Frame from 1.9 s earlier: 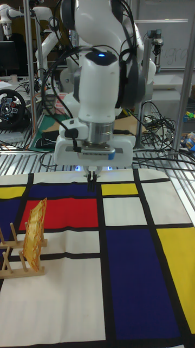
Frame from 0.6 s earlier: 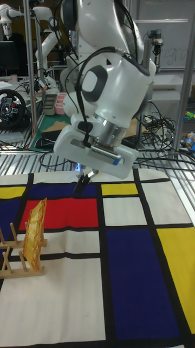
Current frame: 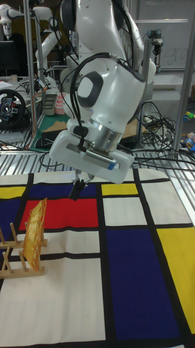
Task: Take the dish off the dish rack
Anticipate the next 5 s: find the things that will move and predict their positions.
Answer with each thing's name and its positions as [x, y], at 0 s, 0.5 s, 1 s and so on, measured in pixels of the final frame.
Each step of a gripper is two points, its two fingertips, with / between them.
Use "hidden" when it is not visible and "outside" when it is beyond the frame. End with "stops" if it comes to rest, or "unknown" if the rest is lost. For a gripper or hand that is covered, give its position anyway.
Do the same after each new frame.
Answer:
robot gripper: [70, 198]/[74, 200] [68, 200]/[72, 202] [66, 201]/[69, 203] [66, 201]/[70, 203] [66, 201]/[70, 204] [59, 202]/[69, 207] [53, 203]/[68, 211] [47, 204]/[67, 214] [41, 206]/[65, 218] [35, 207]/[64, 221] [30, 207]/[62, 223]

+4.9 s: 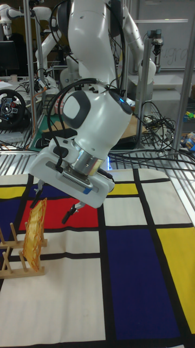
yellow wicker dish: [34, 235] [34, 235] [34, 235] [35, 236] [35, 236] [36, 236] [36, 234] [36, 232] [34, 228] [29, 221] [31, 214]
wooden dish rack: [22, 254] [22, 254] [22, 254] [22, 254] [22, 254] [22, 254] [23, 253] [25, 253] stops
robot gripper: [31, 207]/[63, 223] [26, 207]/[57, 221] [24, 209]/[54, 222] [25, 211]/[52, 222] [30, 213]/[46, 220] [34, 215]/[41, 218] [34, 214]/[39, 216] [32, 212]/[37, 214] [30, 207]/[34, 210] [25, 198]/[29, 201] [26, 191]/[30, 194]

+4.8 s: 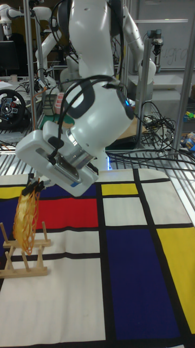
yellow wicker dish: [27, 217] [38, 209] [51, 202] [70, 206] [87, 212] [95, 220] [104, 229] [113, 237] [122, 242] [127, 244] [132, 245]
robot gripper: [23, 194]/[27, 197] [30, 186]/[35, 189] [38, 181]/[43, 184] [52, 187]/[57, 189] [64, 194]/[70, 195] [71, 204]/[77, 205] [78, 214]/[84, 214] [86, 223]/[92, 223] [95, 228]/[100, 228] [99, 232]/[104, 231] [103, 235]/[108, 234]

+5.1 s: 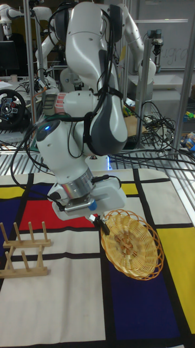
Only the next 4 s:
yellow wicker dish: [132, 245] [130, 244] [129, 243] [129, 244] [128, 245] [128, 246] [129, 248] [131, 250] [131, 251]
robot gripper: [103, 235]/[108, 234] [102, 235]/[107, 233] [101, 234]/[106, 232] [101, 236]/[105, 234] [100, 237]/[105, 235] [100, 239]/[105, 237] [100, 243]/[105, 241] [101, 247]/[105, 245] [100, 249]/[105, 247]

